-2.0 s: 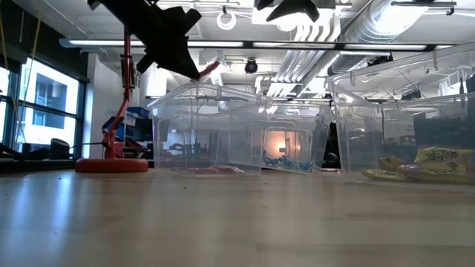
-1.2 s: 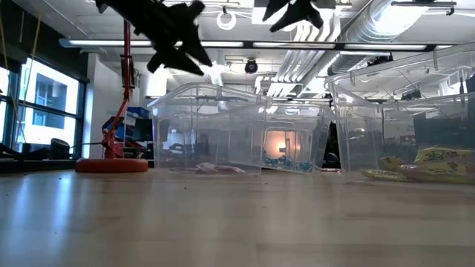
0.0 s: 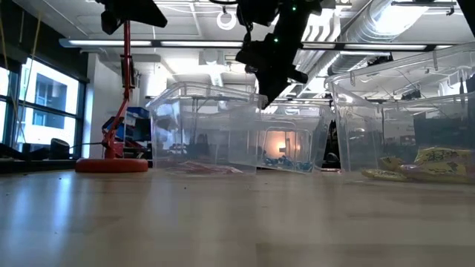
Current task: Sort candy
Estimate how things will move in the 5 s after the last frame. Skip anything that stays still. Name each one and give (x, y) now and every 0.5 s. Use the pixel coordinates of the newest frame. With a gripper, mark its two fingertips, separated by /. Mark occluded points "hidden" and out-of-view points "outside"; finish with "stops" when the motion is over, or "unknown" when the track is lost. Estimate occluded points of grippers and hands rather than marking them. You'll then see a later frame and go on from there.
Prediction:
clear bin with pink candy: (205, 128) (168, 127) (167, 127) (166, 127) (165, 127) (144, 128) (143, 128) (142, 128) (134, 126) (126, 124) (122, 123)
clear bin with blue lollipops: (278, 136) (278, 136) (278, 133) (278, 129) (278, 125) (246, 125) (243, 125) (241, 124) (230, 121) (219, 118) (214, 115)
clear bin with yellow candy packets: (412, 116) (412, 116) (414, 116) (416, 116) (419, 116) (419, 116) (419, 116) (414, 117) (392, 117) (369, 118) (356, 118)
pink wrapped candy stick: (196, 166) (178, 167) (177, 167) (177, 167) (176, 167) (160, 168) (160, 168) (158, 168) (151, 167) (144, 167) (140, 167)
robot's left gripper: (168, 25)/(168, 25) (164, 23)/(164, 23) (161, 15)/(161, 15) (159, 12)/(159, 12) (159, 12)/(159, 12) (159, 12)/(159, 12) (158, 9)/(158, 9) (158, 9)/(158, 9) (160, 9)/(160, 9) outside outside
robot's right gripper: (262, 109)/(262, 109) (234, 87)/(234, 87) (279, 91)/(279, 91) (306, 123)/(306, 123) (246, 94)/(246, 94) (196, 70)/(196, 70) (263, 49)/(263, 49) (363, 72)/(363, 72) (387, 104)/(387, 104) (306, 109)/(306, 109) (292, 84)/(292, 84)

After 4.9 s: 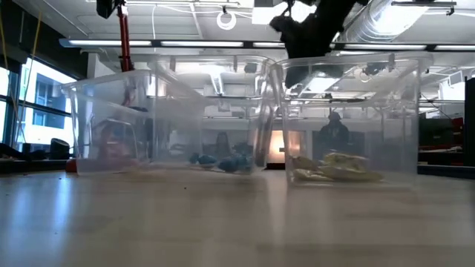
clear bin with blue lollipops: (211, 115) (224, 117) stops
clear bin with yellow candy packets: (351, 119) (372, 117) stops
blue lollipop: hidden hidden hidden hidden hidden hidden (300, 90) (241, 71) (237, 165) stops
robot's left gripper: outside outside outside outside outside outside (165, 2)/(166, 2) outside stops
robot's right gripper: (284, 93)/(284, 93) (307, 64)/(307, 64) (314, 120)/(315, 120) (295, 149)/(306, 153) (293, 169)/(304, 171) (308, 165)/(310, 165) (290, 94)/(291, 95) (240, 64)/(242, 67) (233, 42)/(241, 63) (306, 101)/(319, 105) (326, 163)/(339, 164)

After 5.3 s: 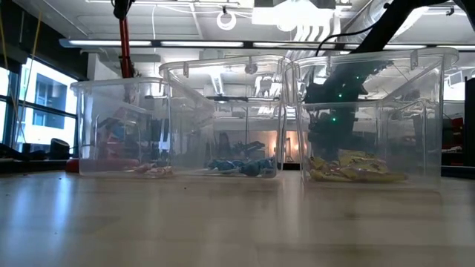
pink wrapped candy stick: hidden (330, 158) hidden hidden hidden hidden (189, 19) (169, 72) (156, 125) (156, 154) (158, 170)
robot's left gripper: outside outside outside outside outside outside outside (150, 73)/(150, 72) (152, 78)/(162, 71) outside outside
robot's right gripper: (331, 179)/(342, 178) (340, 162)/(340, 162) (296, 84)/(296, 84) outside outside outside outside outside outside outside (387, 4)/(387, 4)

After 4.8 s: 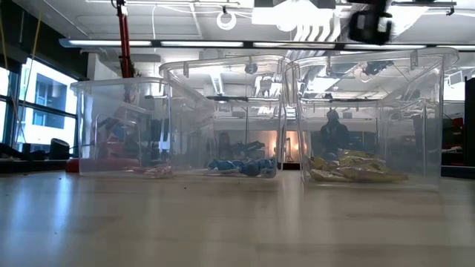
clear bin with pink candy: (127, 127) (139, 128) (149, 128) (150, 129) (150, 129) (152, 130) (161, 131) stops
clear bin with blue lollipops: (224, 117) (232, 125) (236, 132) (229, 133) (229, 133) (230, 133) (242, 133) (254, 133) stops
clear bin with yellow candy packets: (372, 117) (356, 123) (342, 127) (337, 127) (337, 127) (339, 127) (358, 127) (376, 126) (375, 127) (373, 131) (370, 131)
pink wrapped candy stick: (146, 170) (150, 167) (152, 164) (152, 163) (152, 163) (155, 164) (166, 167) (173, 169) stops
pink wrapped candy stick: (156, 171) (161, 168) (165, 166) (165, 166) (165, 166) (168, 167) (181, 169) (189, 171) stops
blue lollipop: (237, 165) (244, 166) (246, 166) (236, 168) (236, 168) (237, 167) (246, 167) (257, 167) stops
robot's left gripper: outside (181, 21)/(181, 21) (221, 95)/(221, 95) (233, 24)/(233, 24) (148, 73)/(148, 73) (115, 75)/(115, 75) (131, 93)/(131, 93) (136, 96)/(136, 96) (163, 33)/(163, 33) outside outside
robot's right gripper: outside (434, 50)/(434, 50) (356, 101)/(356, 101) (351, 79)/(351, 79) (329, 66)/(329, 66) (312, 63)/(312, 63) (310, 59)/(310, 59) (312, 53)/(312, 53) (359, 64)/(359, 64) (356, 101)/(356, 101) (338, 72)/(338, 72)

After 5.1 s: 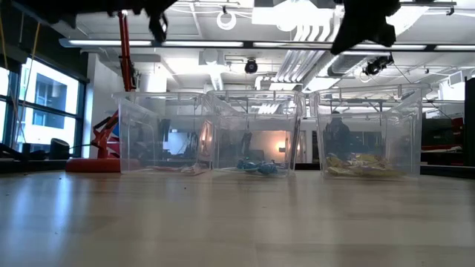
robot's left gripper: outside (150, 47)/(150, 47) (146, 58)/(146, 58) (147, 61)/(147, 61) (147, 60)/(147, 60) (142, 62)/(142, 62) (120, 56)/(120, 56) (123, 55)/(123, 55) (124, 59)/(124, 59) stops
robot's right gripper: (334, 59)/(334, 59) (328, 15)/(328, 15) (358, 14)/(358, 14) (334, 22)/(334, 22) (363, 57)/(363, 57) (367, 63)/(367, 63) (368, 54)/(368, 54) (388, 31)/(388, 31) (386, 41)/(386, 41) (386, 44)/(386, 45) (386, 45)/(386, 45)

